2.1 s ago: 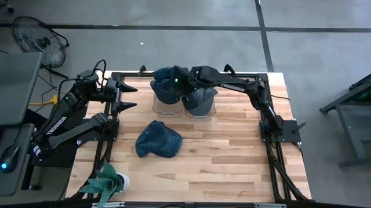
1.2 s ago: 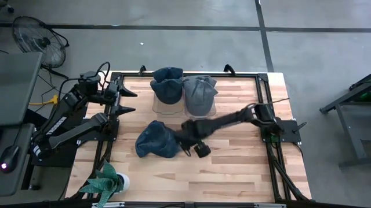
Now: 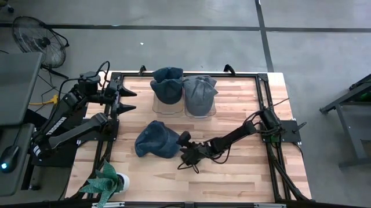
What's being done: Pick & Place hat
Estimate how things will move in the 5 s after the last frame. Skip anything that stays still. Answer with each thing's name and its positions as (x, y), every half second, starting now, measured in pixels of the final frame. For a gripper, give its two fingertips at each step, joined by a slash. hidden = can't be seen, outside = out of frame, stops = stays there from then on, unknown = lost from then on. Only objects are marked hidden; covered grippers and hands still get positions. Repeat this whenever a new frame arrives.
blue denim baseball cap: (158, 140) (157, 140) (156, 140) (156, 139) (154, 131) (157, 120) (156, 118) (156, 112) (154, 109) (153, 103) (154, 105)
robot's left gripper: (137, 95)/(136, 107) (137, 95)/(136, 107) (137, 96)/(136, 107) (137, 95)/(136, 105) (136, 90)/(138, 96) (137, 91)/(138, 95) (142, 95)/(143, 97) (143, 97)/(143, 99) (143, 97)/(143, 99) (145, 98)/(141, 100) (147, 101)/(141, 104)
robot's right gripper: (180, 149)/(176, 143) (177, 147)/(173, 141) (175, 145)/(173, 142) (173, 141)/(173, 140) (171, 135)/(171, 135) (172, 129)/(172, 129) (172, 127)/(172, 127) (173, 122)/(173, 122) (171, 117)/(171, 117) (168, 107)/(168, 107) (169, 109)/(169, 108)

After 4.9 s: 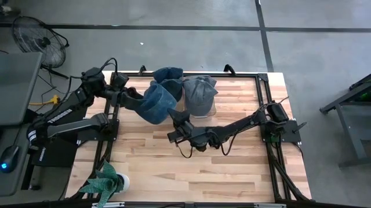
blue denim baseball cap: (154, 105) (155, 106) (159, 113) (163, 112) (164, 114) (166, 116) (165, 117) (163, 114) (161, 112) (159, 112) (159, 114)
robot's left gripper: (147, 100)/(141, 103) (147, 100)/(140, 103) (147, 99)/(140, 103) (147, 99)/(140, 103) (149, 96)/(147, 101) (152, 103)/(151, 105) (153, 104)/(152, 105) (152, 105)/(152, 106) (151, 108)/(151, 107) (150, 113)/(147, 113) (151, 113)/(150, 112)
robot's right gripper: (168, 109)/(168, 109) (171, 110)/(171, 110) (176, 120)/(176, 120) (177, 120)/(177, 120) (183, 119)/(183, 118) (182, 122)/(182, 122) (183, 126)/(183, 126) (180, 121)/(180, 121) (178, 113)/(178, 113) (177, 115)/(177, 115) (177, 118)/(177, 118)

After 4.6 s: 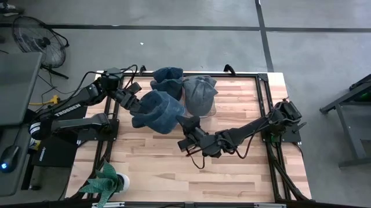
blue denim baseball cap: (158, 112) (159, 115) (159, 117) (160, 118) (161, 118) (155, 117) (156, 111) (159, 99) (161, 85) (165, 87) (167, 91)
robot's left gripper: (149, 114)/(147, 113) (151, 114)/(150, 112) (150, 121)/(148, 120) (150, 120)/(150, 120) (152, 119)/(152, 119) (153, 115)/(153, 115) (151, 113)/(151, 113) (156, 104)/(156, 104) (154, 92)/(154, 92) (153, 90)/(153, 90) (157, 92)/(157, 92)
robot's right gripper: (177, 116)/(177, 116) (177, 120)/(177, 119) (178, 119)/(178, 119) (179, 122)/(179, 122) (182, 124)/(181, 121) (190, 126)/(195, 119) (195, 134)/(200, 125) (203, 131)/(208, 123) (213, 125)/(219, 117) (222, 123)/(228, 116) (224, 123)/(229, 115)

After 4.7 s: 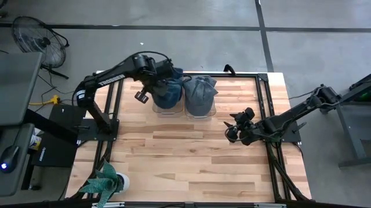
robot's left gripper: (154, 90)/(154, 90) (159, 91)/(159, 91) (158, 95)/(158, 95) (161, 97)/(161, 97) (164, 97)/(163, 99) (165, 89)/(162, 99) (164, 77)/(161, 88) (159, 68)/(158, 80) (159, 78)/(159, 84) (152, 93)/(152, 93) (154, 97)/(154, 97)
robot's right gripper: (224, 122)/(229, 115) (224, 123)/(229, 116) (223, 123)/(229, 116) (223, 123)/(228, 116) (223, 124)/(228, 117) (223, 124)/(228, 117) (223, 125)/(228, 117) (223, 125)/(228, 117) (225, 125)/(230, 118) (229, 125)/(233, 117) (231, 118)/(234, 109)

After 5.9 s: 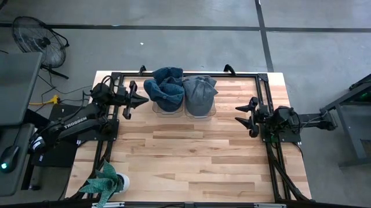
robot's left gripper: (149, 100)/(149, 100) (145, 99)/(145, 99) (152, 108)/(152, 108) (151, 110)/(151, 110) (147, 108)/(147, 108) stops

